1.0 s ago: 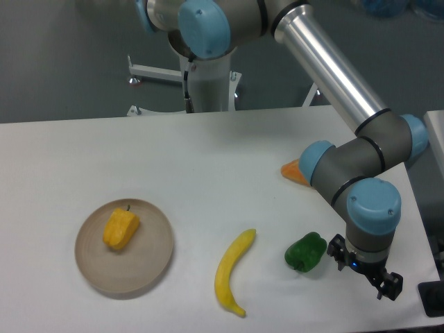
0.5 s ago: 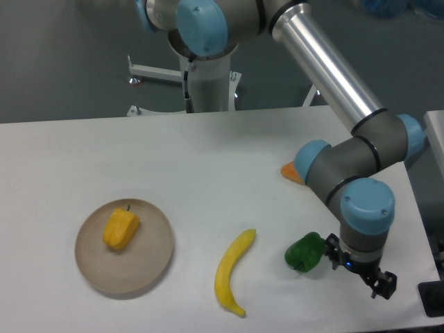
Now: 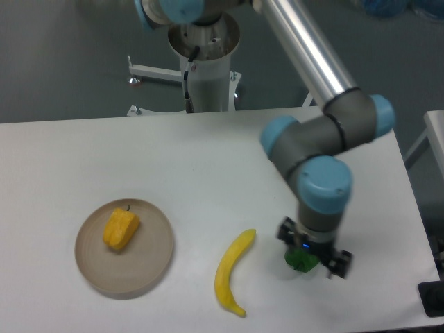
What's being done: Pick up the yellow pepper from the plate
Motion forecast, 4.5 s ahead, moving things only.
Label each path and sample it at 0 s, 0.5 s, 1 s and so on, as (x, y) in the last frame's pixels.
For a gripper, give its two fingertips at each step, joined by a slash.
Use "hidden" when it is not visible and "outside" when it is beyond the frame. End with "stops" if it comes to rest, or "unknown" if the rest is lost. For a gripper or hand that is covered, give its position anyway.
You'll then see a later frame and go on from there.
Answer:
yellow bell pepper: (121, 229) (121, 229) (121, 229) (121, 229) (121, 229) (121, 229) (121, 231) (155, 229) (230, 218) (269, 212)
gripper: (331, 274)/(294, 251) (232, 245)/(196, 227) (169, 235)/(134, 220) (150, 223)/(117, 207) (144, 224)/(112, 207) (141, 229)/(113, 214) (134, 227)/(119, 219) (164, 225)/(148, 217) (244, 217)/(228, 208) (288, 208)/(272, 199)

